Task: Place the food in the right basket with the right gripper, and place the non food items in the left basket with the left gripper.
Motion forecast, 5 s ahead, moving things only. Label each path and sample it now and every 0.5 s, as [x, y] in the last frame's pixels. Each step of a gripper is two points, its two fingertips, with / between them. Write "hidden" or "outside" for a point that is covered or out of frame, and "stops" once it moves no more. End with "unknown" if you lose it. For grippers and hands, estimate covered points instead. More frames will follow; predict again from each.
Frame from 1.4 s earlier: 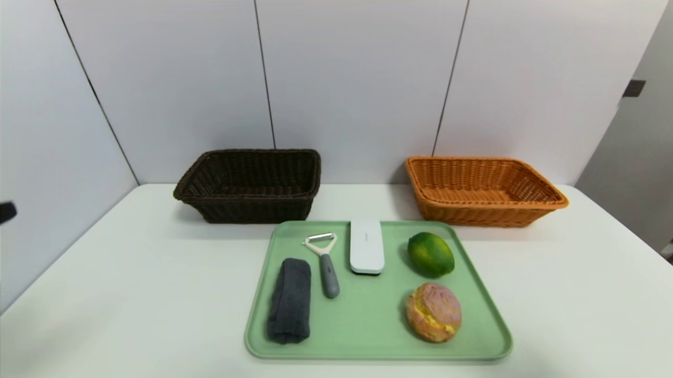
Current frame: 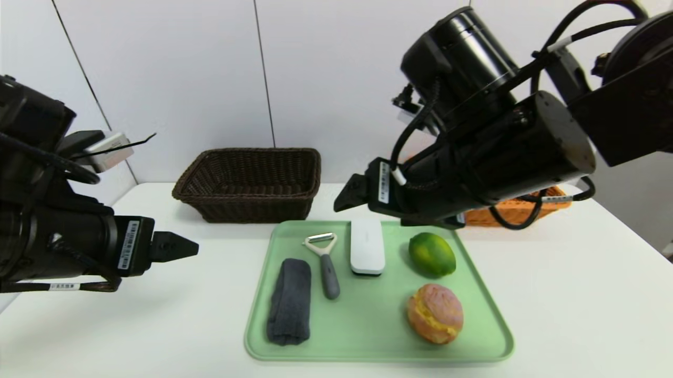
rolled dark grey towel: [290, 300] [290, 300] [290, 300] [290, 300] [290, 300] [291, 300] [292, 299] [292, 279] [288, 181] [286, 140] [287, 145]
robot's left gripper: [127, 244]/[194, 246] [85, 275]/[157, 277] [62, 293]/[136, 296] [55, 298]/[129, 301] [55, 298]/[129, 301] [56, 297]/[130, 301] [57, 298]/[131, 302] [58, 307]/[131, 312] [61, 312]/[134, 317] [85, 310]/[152, 317] [86, 313]/[153, 322]
robot's right gripper: [342, 209]/[406, 221] [277, 271]/[348, 268] [256, 301]/[325, 291] [255, 309]/[319, 301] [266, 302]/[326, 296] [272, 298]/[326, 293] [291, 297]/[303, 296] [290, 282]/[297, 282] [283, 171]/[289, 171] [288, 125]/[293, 124] [295, 141]/[300, 140]

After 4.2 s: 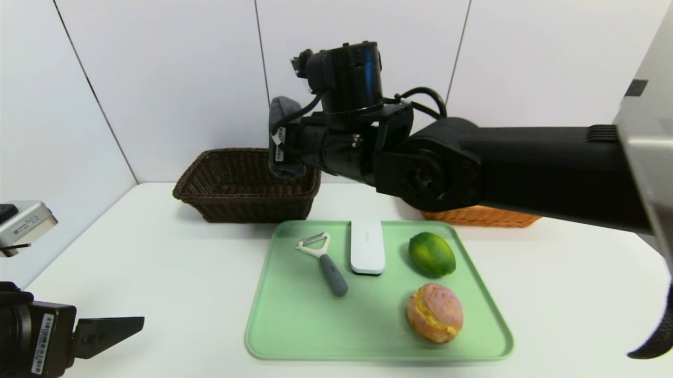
rolled dark grey towel: [286, 138] [287, 142] [288, 147] [289, 150] [293, 150] [290, 167] [287, 180] stops
robot's left gripper: [69, 312]/[140, 318] [86, 311]/[153, 319] [87, 316]/[153, 326] [88, 318]/[155, 328] [89, 319]/[156, 329] [90, 319]/[156, 329] [93, 318]/[158, 329] [93, 286]/[157, 296] [104, 286]/[166, 303] [113, 293]/[171, 314] [109, 297]/[168, 319]
robot's right gripper: [284, 139]/[290, 139] [295, 130]/[300, 129] [291, 144]/[295, 143] [288, 147]/[293, 147] [290, 148]/[294, 148] [279, 151]/[305, 148] [277, 147]/[312, 142] [293, 115]/[341, 111] [409, 179]/[474, 176] [511, 314]/[593, 315] [444, 303]/[515, 306]

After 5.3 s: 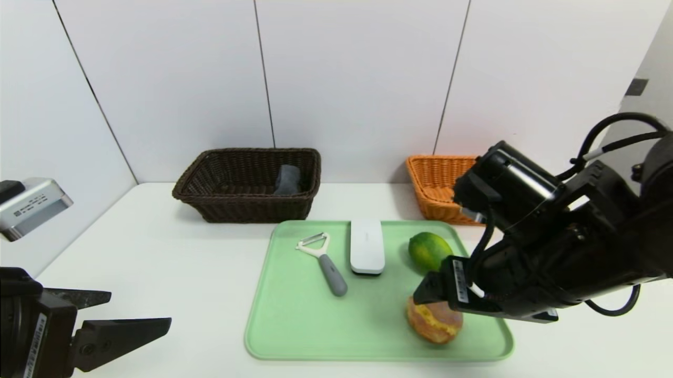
cream puff bun: [434, 312] [434, 312] [434, 312] [434, 314] [442, 236] [457, 163] [461, 152] [454, 167] [450, 177] [447, 183] [449, 188]
robot's left gripper: [109, 297]/[167, 319] [105, 300]/[164, 323] [105, 300]/[164, 323] [104, 303]/[162, 326] [106, 307]/[164, 330] [109, 307]/[167, 330] [108, 306]/[166, 329] [108, 309]/[166, 333] [114, 307]/[172, 330] stops
robot's right gripper: [423, 303]/[491, 310] [407, 301]/[470, 309] [413, 307]/[462, 313] [422, 311]/[449, 314] [415, 267]/[441, 274] [458, 136]/[477, 148] [456, 143]/[473, 151] [451, 166]/[467, 172] [447, 171]/[463, 177] [440, 172]/[469, 181] [443, 156]/[479, 167]

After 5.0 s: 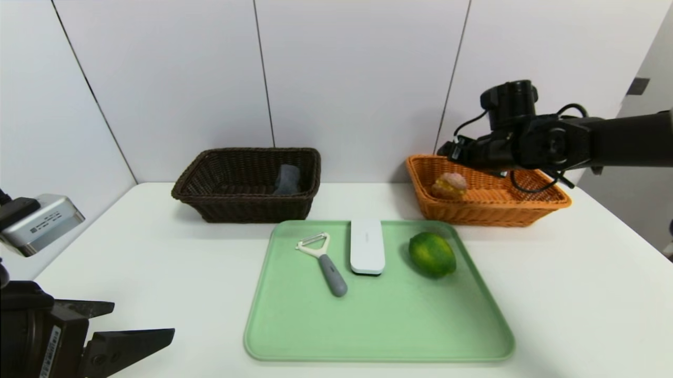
green lime: [431, 254] [431, 254] [431, 254] [431, 254] [431, 254] [431, 254] [431, 254] [431, 254] [434, 255] [429, 236] [458, 206]
robot's left gripper: [112, 308]/[171, 330] [113, 308]/[172, 330] [111, 311]/[170, 333] [104, 317]/[163, 341] [102, 318]/[161, 342] [105, 318]/[163, 342] [106, 317]/[165, 341] [111, 315]/[170, 338] [113, 318]/[172, 341] stops
robot's right gripper: [443, 156]/[479, 167] [453, 161]/[504, 175] [456, 228]/[518, 235] [440, 256]/[496, 249] [415, 251]/[465, 240] [412, 256]/[460, 245] [407, 252]/[454, 242] [408, 256]/[454, 247] [416, 257]/[444, 251] [405, 245]/[434, 238] [428, 136]/[456, 139]

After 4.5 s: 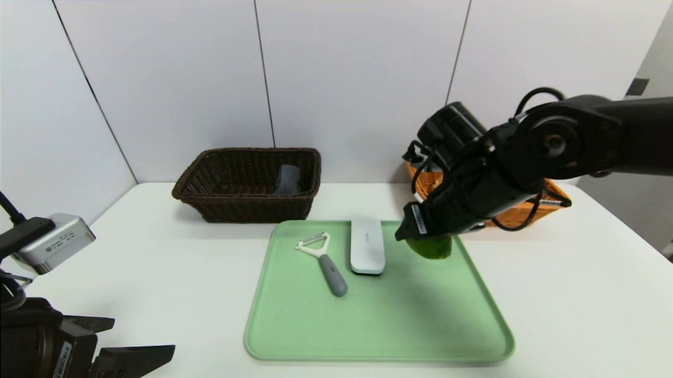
green lime: [429, 235] [460, 204] [490, 172] [498, 166] [490, 178] [484, 187] stops
robot's left gripper: [113, 323]/[172, 346] [114, 323]/[173, 345] [115, 322]/[174, 344] [118, 316]/[177, 337] [118, 315]/[177, 337] [117, 315]/[176, 337] [132, 275]/[192, 283] [179, 204]/[246, 190] [295, 200]/[362, 193] [335, 229]/[395, 237] [346, 230]/[399, 243]
robot's right gripper: [404, 242]/[434, 235] [433, 128]/[462, 132] [489, 132]/[516, 139] [481, 164]/[505, 169] [473, 176]/[501, 182] [471, 166]/[507, 173] [498, 114]/[546, 123] [589, 211]/[661, 224] [655, 295]/outside [636, 270]/outside [592, 242]/[652, 233]

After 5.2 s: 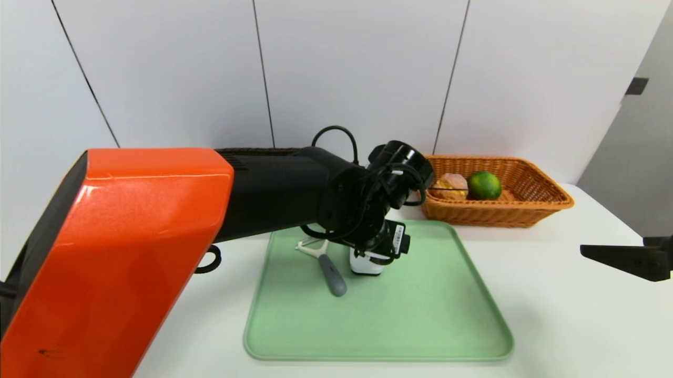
white rectangular case: [367, 247] [367, 247] [367, 247] [367, 247] [368, 247] [374, 244] [384, 238] [338, 157] [239, 111] [217, 135] [224, 159]
robot's left gripper: [346, 231]/[397, 244] [341, 234]/[390, 241] [343, 236]/[392, 241] [343, 239]/[391, 244] [343, 241]/[391, 247] [353, 244]/[381, 247] [367, 237]/[397, 239] [338, 154]/[373, 148] [217, 110]/[247, 104] [207, 142]/[234, 139] [216, 162]/[240, 160]
robot's right gripper: [587, 251]/[646, 241] [584, 267]/[644, 257] [592, 274]/[652, 263] [595, 280]/[656, 268] [599, 284]/[659, 272] [602, 287]/[663, 274] [606, 292]/[666, 279] [608, 294]/[669, 281] stops

